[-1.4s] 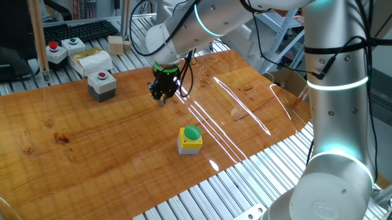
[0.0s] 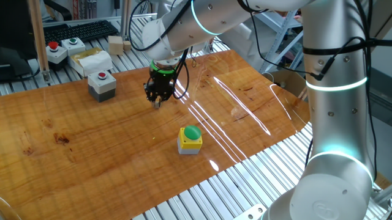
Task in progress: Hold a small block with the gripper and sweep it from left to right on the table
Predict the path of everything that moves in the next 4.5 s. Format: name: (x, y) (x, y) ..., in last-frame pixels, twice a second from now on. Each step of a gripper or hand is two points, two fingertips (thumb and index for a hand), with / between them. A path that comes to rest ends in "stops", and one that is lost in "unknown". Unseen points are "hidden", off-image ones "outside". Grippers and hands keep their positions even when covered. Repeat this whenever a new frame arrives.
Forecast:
human hand: outside outside outside outside outside outside outside (82, 20)/(89, 20) (87, 25)/(94, 28) (86, 25)/(94, 28)
gripper: (154, 106)/(159, 106) (155, 106)/(159, 105) (156, 103)/(160, 103) (156, 99)/(162, 98) (162, 92)/(177, 88) (182, 85)/(192, 82) (198, 81)/(198, 81) stops

